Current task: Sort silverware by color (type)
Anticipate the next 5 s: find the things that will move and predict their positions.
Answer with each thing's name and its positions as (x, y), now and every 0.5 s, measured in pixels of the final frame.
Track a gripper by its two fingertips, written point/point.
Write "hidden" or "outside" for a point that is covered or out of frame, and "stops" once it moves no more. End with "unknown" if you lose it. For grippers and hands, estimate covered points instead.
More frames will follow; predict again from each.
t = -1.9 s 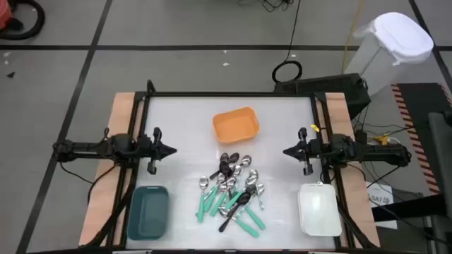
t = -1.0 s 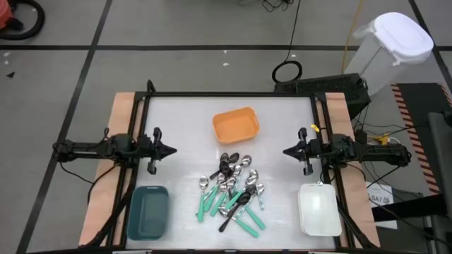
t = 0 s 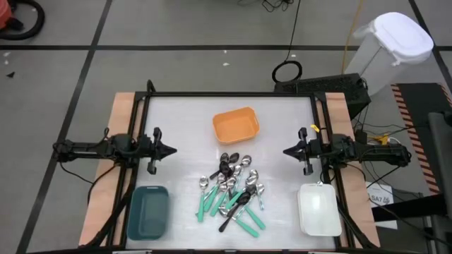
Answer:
robot's left gripper: (177, 151)/(177, 152) (177, 151)/(177, 152) (177, 151)/(177, 152) (177, 151)/(177, 152) (177, 150)/(177, 151) (176, 145)/(176, 146) (166, 126)/(166, 126) (187, 144)/(188, 145) (204, 161)/(204, 162) (209, 162)/(209, 163) (211, 162)/(211, 163)
robot's right gripper: (281, 154)/(281, 153) (285, 152)/(285, 152) (295, 143)/(295, 143) (292, 138)/(292, 138) (277, 144)/(277, 144) (262, 152)/(262, 151) (256, 156)/(256, 156) (253, 167)/(253, 167) (264, 179)/(264, 179) (267, 190)/(267, 190) (262, 197)/(266, 192)

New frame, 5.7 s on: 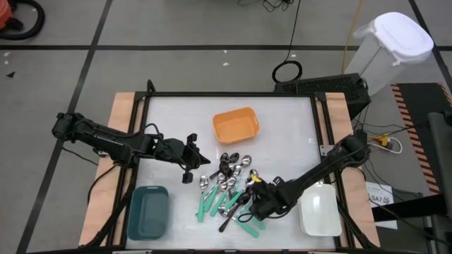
silver metal spoon: (258, 190) (258, 190) (251, 190) (254, 179) (255, 158) (255, 148) (255, 147) (255, 146) (249, 138) (240, 121) (237, 114)
robot's left gripper: (211, 162)/(211, 163) (211, 162)/(211, 163) (211, 162)/(210, 163) (210, 162)/(210, 163) (218, 156)/(218, 156) (225, 148)/(225, 149) (220, 139)/(220, 139) (212, 135)/(212, 136) (208, 136)/(209, 137) (203, 138)/(203, 139) (203, 138)/(204, 139)
robot's right gripper: (258, 199)/(263, 193) (258, 201)/(263, 195) (261, 198)/(262, 197) (264, 186)/(265, 185) (262, 157)/(262, 155) (265, 148)/(265, 147) (265, 148)/(266, 147) (264, 147)/(264, 145) (256, 140)/(257, 138) (246, 123)/(246, 122) (244, 119)/(245, 118)

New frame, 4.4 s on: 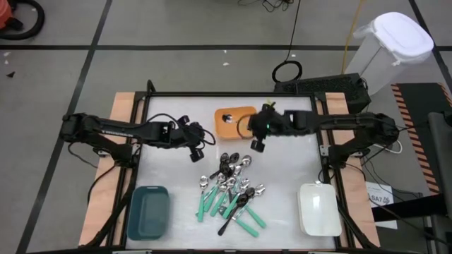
robot's left gripper: (204, 138)/(204, 138) (203, 138)/(204, 139) (203, 138)/(204, 138) (203, 138)/(204, 138) (203, 138)/(204, 138) (203, 138)/(204, 138) (203, 138)/(204, 138) (203, 138)/(204, 138) (203, 138)/(204, 139) (205, 140)/(205, 141) (205, 149)/(206, 149)
robot's right gripper: (247, 127)/(248, 126) (243, 120)/(244, 119) (244, 121)/(244, 120) (244, 124)/(244, 123) (243, 124)/(244, 122) (243, 124)/(244, 122) (242, 124)/(243, 122) (241, 126)/(243, 119) (241, 131)/(244, 122) (250, 156)/(251, 147) (249, 177)/(249, 167)

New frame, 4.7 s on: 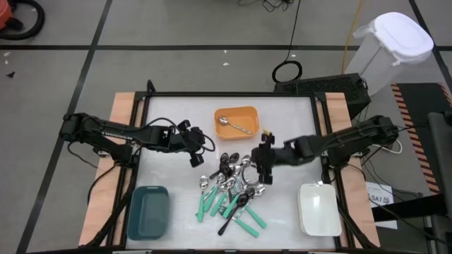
robot's left gripper: (205, 143)/(205, 143) (205, 155)/(205, 155) (208, 169)/(208, 169) (211, 181)/(211, 182) (217, 191)/(217, 191) (217, 196)/(217, 196) (209, 195)/(212, 199) (208, 191)/(211, 196) (200, 187)/(209, 193) (194, 190)/(203, 196) (196, 194)/(205, 199)
robot's right gripper: (251, 166)/(252, 156) (245, 185)/(245, 175) (240, 192)/(239, 182) (232, 201)/(232, 191) (235, 210)/(234, 200) (236, 216)/(236, 206) (244, 228)/(242, 217) (251, 236)/(249, 225) stops

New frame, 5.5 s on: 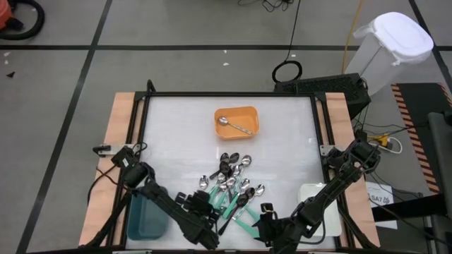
spoon with mint green handle: (202, 199) (201, 199) (201, 198) (202, 196) (205, 193) (209, 197) (217, 200) (223, 198) (227, 196) (231, 195) (231, 195)
robot's left gripper: (196, 194)/(204, 198) (199, 197)/(206, 201) (199, 197)/(205, 200) (197, 195)/(203, 197) (199, 196)/(200, 197) (202, 199)/(204, 200) (219, 202)/(221, 203) (226, 197)/(227, 199) (230, 192)/(230, 194) (235, 192)/(235, 194) (235, 193)/(235, 195)
robot's right gripper: (254, 238)/(252, 227) (254, 239)/(253, 227) (254, 239)/(253, 228) (255, 239)/(253, 228) (255, 239)/(253, 228) (255, 239)/(253, 228) (251, 231)/(250, 220) (249, 214)/(250, 204) (253, 211)/(251, 202) (251, 203)/(248, 194) (251, 198)/(251, 197)

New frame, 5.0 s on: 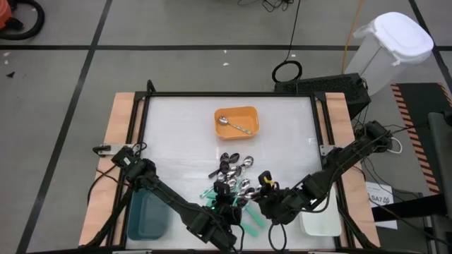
spoon with mint green handle: (231, 195) (235, 191) (242, 188) (247, 198) (252, 208) (256, 214) (256, 210) stops
robot's left gripper: (235, 193)/(235, 195) (235, 187)/(237, 193) (231, 186)/(232, 194) (238, 187)/(240, 195) (241, 198)/(243, 208) (243, 211)/(245, 221) (242, 211)/(245, 222) (243, 209)/(247, 219) (243, 209)/(247, 219) (244, 211)/(246, 217) (244, 210)/(245, 215)
robot's right gripper: (251, 198)/(251, 197) (254, 194)/(254, 194) (258, 192)/(258, 192) (264, 195)/(264, 195) (273, 201)/(273, 201) (277, 207)/(276, 207) (275, 201)/(275, 201) (274, 202)/(274, 202) (275, 203)/(274, 203) stops

